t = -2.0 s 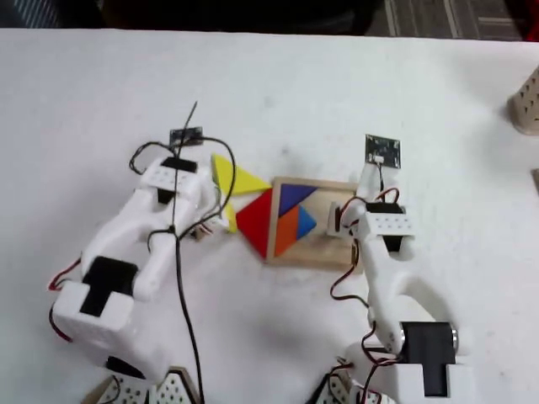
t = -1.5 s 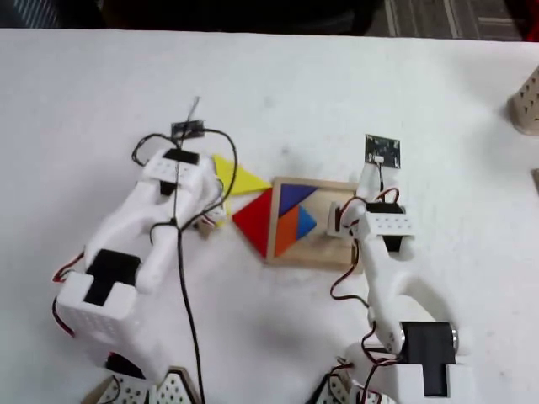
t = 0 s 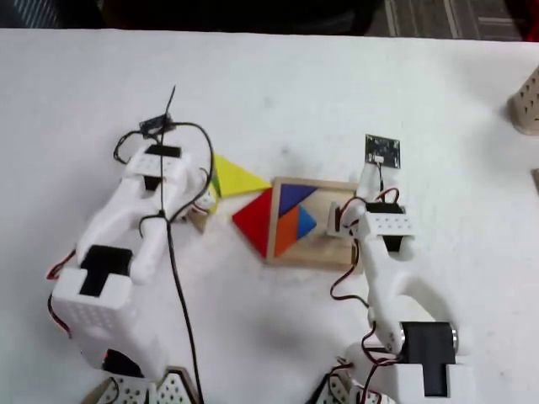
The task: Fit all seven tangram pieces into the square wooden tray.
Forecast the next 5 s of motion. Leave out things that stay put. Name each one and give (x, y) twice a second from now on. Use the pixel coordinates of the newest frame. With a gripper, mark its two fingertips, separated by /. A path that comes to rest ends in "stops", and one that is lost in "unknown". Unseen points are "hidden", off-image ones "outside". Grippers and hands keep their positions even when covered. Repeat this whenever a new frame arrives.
square wooden tray: (317, 224) (317, 224) (317, 224) (317, 224) (317, 224) (319, 224) (349, 228) (369, 231) stops
purple triangle: (293, 196) (293, 196) (293, 196) (293, 196) (293, 196) (295, 196) (327, 198) (349, 199) (349, 199) hidden hidden
orange parallelogram: (287, 231) (287, 231) (287, 231) (287, 231) (287, 231) (289, 231) (320, 232) (340, 233) (340, 233) (340, 233) hidden
small blue triangle: (305, 222) (305, 222) (305, 222) (305, 222) (305, 222) (307, 222) (339, 225) (359, 226) (359, 226) hidden hidden
left gripper: (213, 209)/(187, 217) (214, 213)/(187, 212) (218, 223)/(189, 211) (220, 226)/(189, 212) (216, 222)/(190, 211) (227, 231)/(207, 218) (261, 230)/(244, 215) (295, 224)/(280, 208) (327, 227)/(315, 210) (368, 244)/(359, 224) (385, 244)/(377, 221)
right gripper: (350, 231)/(367, 232) (350, 231)/(367, 232) (350, 231)/(367, 232) (350, 231)/(367, 232) (350, 231)/(367, 232) (356, 230)/(373, 232) (389, 232)/(404, 237) (428, 256)/(442, 265) (464, 298)/(476, 309) (504, 345)/(509, 359) (509, 348)/(514, 364)

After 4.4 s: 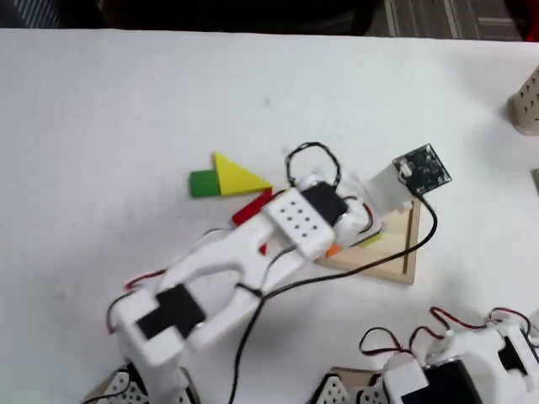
left gripper: (364, 244)/(354, 225) (384, 243)/(376, 221) (391, 247)/(379, 220) (343, 178)/(316, 152) (247, 169)/(209, 155) (198, 203)/(160, 195) (177, 214)/(139, 208) (169, 209)/(131, 205) stops
right gripper: (502, 343)/(508, 358) (509, 348)/(514, 364) (509, 348)/(514, 364) (496, 342)/(504, 356) (442, 312)/(458, 319) (391, 274)/(410, 275) (371, 251)/(390, 250) (374, 237)/(392, 238) (380, 228)/(397, 232) (375, 229)/(393, 232) (371, 231)/(389, 234)

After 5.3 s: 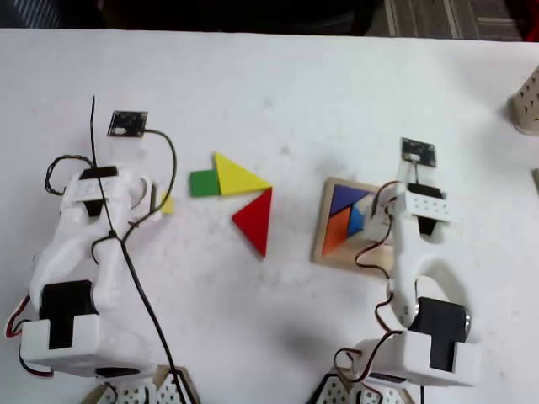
square wooden tray: (365, 230) (365, 230) (365, 230) (365, 230) (365, 230) (365, 230) (364, 230) (346, 236) stops
purple triangle: (344, 198) (344, 198) (344, 198) (344, 198) (344, 198) (345, 198) (343, 198) (327, 202) stops
orange parallelogram: (336, 231) (336, 231) (336, 231) (336, 231) (336, 231) (337, 231) (335, 231) (317, 235) stops
small blue triangle: (355, 221) (355, 221) (355, 221) (355, 221) (355, 221) (356, 221) (355, 221) (338, 227) stops
small tan triangle: hidden (387, 219) hidden (383, 206) (385, 207) (385, 206) (383, 207) (369, 213) hidden hidden hidden
right gripper: (379, 230)/(397, 233) (395, 231)/(413, 235) (387, 221)/(404, 225) (388, 206)/(406, 210) (395, 212)/(413, 216) (398, 231)/(414, 237) (402, 234)/(419, 239) (387, 247)/(405, 250) (375, 241)/(392, 244) (364, 229)/(381, 232) (353, 217)/(371, 220)

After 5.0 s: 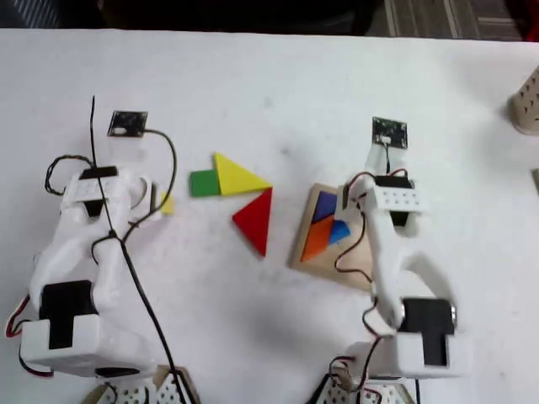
green square: (204, 183) (204, 183) (204, 183) (204, 183) (204, 183) (204, 183) (202, 183) (199, 183) (206, 191) (214, 201) (219, 207)
left gripper: (169, 209)/(131, 205) (169, 209)/(131, 205) (169, 209)/(131, 205) (169, 209)/(131, 205) (169, 209)/(131, 205) (192, 192)/(152, 188) (211, 182)/(172, 178) (217, 184)/(181, 180) (217, 187)/(186, 182) (216, 191)/(191, 185) (223, 202)/(199, 192)
right gripper: (353, 217)/(371, 220) (346, 217)/(364, 218) (346, 234)/(364, 236) (343, 246)/(361, 247) (343, 248)/(361, 250) (350, 252)/(369, 254) (354, 254)/(372, 255) (354, 254)/(372, 256) (358, 254)/(376, 256) (364, 253)/(382, 256) (388, 262)/(405, 267)

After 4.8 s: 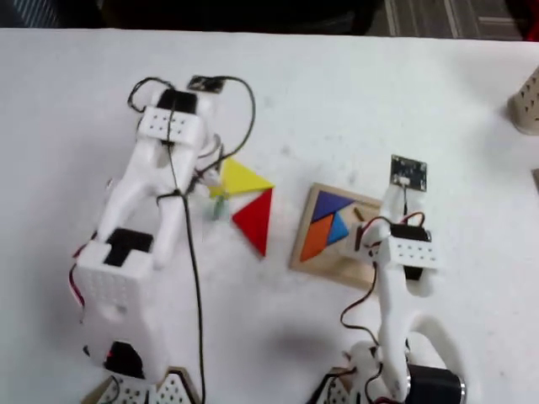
green square: (219, 207) hidden hidden hidden hidden hidden hidden hidden hidden hidden (512, 315)
left gripper: (216, 194)/(194, 187) (234, 215)/(206, 200) (253, 236)/(219, 214) (256, 252)/(218, 227) (251, 263)/(211, 237) (251, 263)/(211, 237) (251, 263)/(211, 237) (251, 263)/(211, 237) (250, 262)/(208, 236) (246, 258)/(203, 234) (243, 254)/(198, 232)
right gripper: (367, 252)/(385, 256) (420, 275)/(435, 283) (472, 298)/(485, 310) outside outside outside outside outside outside outside (476, 255)/(517, 237)

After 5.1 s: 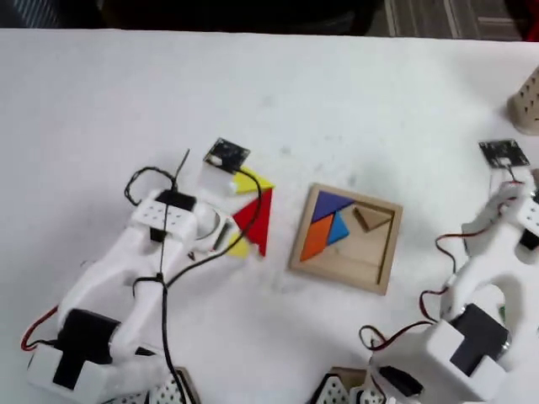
green square: (512, 315) hidden hidden hidden hidden hidden hidden hidden hidden (356, 215) (357, 215)
right gripper: (476, 255)/(517, 237) (506, 332)/(535, 310) (499, 330)/(530, 308) (510, 329)/(533, 306) (510, 314)/(532, 294) (449, 261)/(474, 244) (380, 249)/(404, 234) (349, 240)/(374, 225) (344, 232)/(369, 218) (367, 224)/(394, 208) (378, 215)/(405, 201)

